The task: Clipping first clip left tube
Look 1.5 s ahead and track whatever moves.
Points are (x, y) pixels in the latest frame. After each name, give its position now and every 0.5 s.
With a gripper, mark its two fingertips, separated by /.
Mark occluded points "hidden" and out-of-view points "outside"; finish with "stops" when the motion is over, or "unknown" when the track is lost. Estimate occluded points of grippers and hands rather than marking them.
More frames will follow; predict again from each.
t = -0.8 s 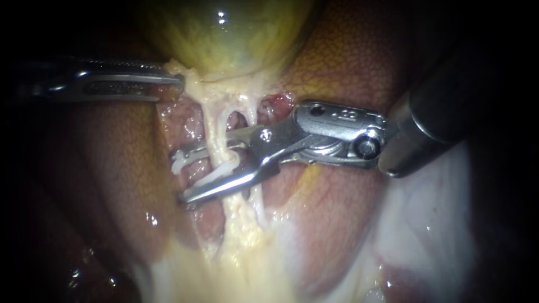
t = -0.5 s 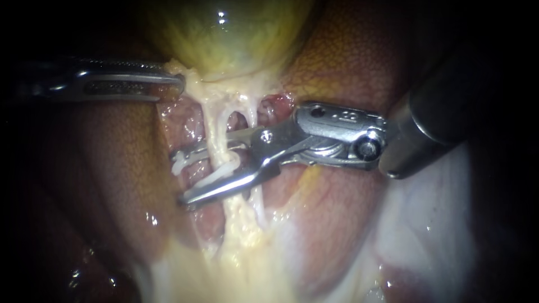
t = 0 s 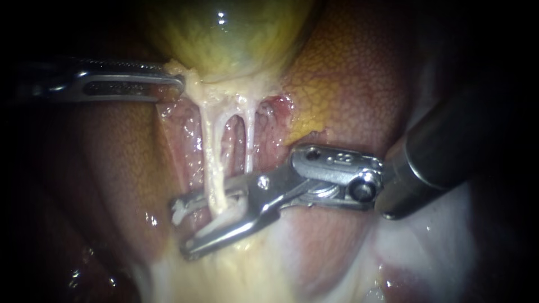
white surgical clip: (211, 213) (216, 229) (214, 228) (211, 227)
right gripper: (172, 205)/(184, 253) (174, 221)/(193, 267) (173, 227)/(184, 257) (173, 231)/(177, 249)

